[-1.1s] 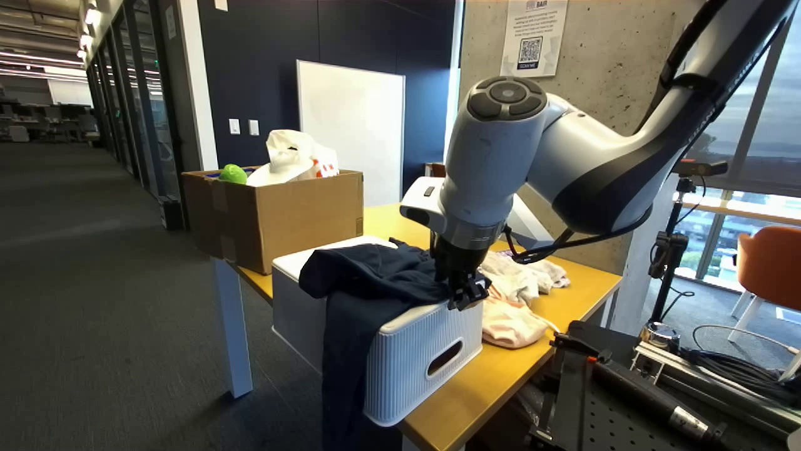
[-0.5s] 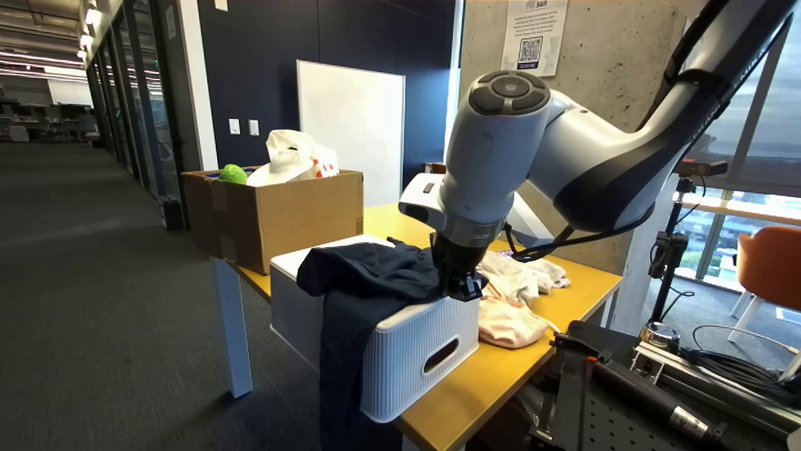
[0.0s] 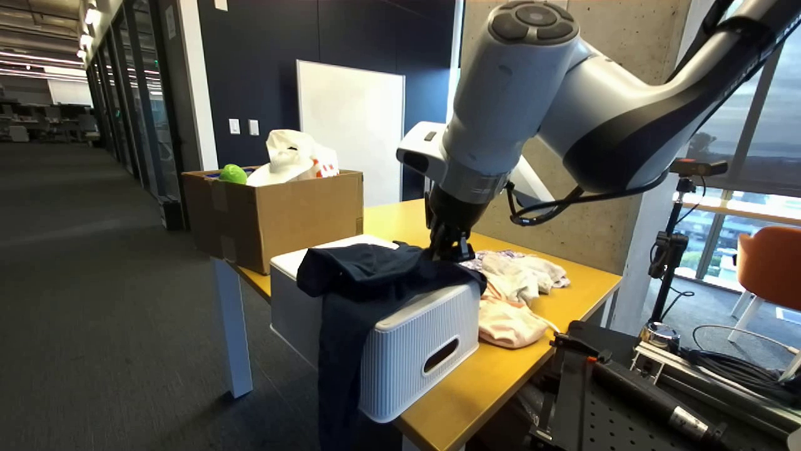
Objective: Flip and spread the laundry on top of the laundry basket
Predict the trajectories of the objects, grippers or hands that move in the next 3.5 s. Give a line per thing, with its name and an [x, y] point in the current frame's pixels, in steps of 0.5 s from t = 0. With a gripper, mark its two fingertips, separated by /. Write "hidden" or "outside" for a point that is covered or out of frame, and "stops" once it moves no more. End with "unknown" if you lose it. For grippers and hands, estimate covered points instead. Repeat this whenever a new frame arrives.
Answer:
dark navy garment: [363, 303] [370, 284] [371, 274] [370, 275] [365, 287] [358, 303] stops
gripper: [433, 255]/[434, 258] [422, 194]/[423, 196] [406, 171]/[406, 173] [386, 165]/[388, 172] [372, 154]/[376, 177] [373, 120]/[376, 148] [399, 118]/[397, 144] [415, 141]/[412, 168]

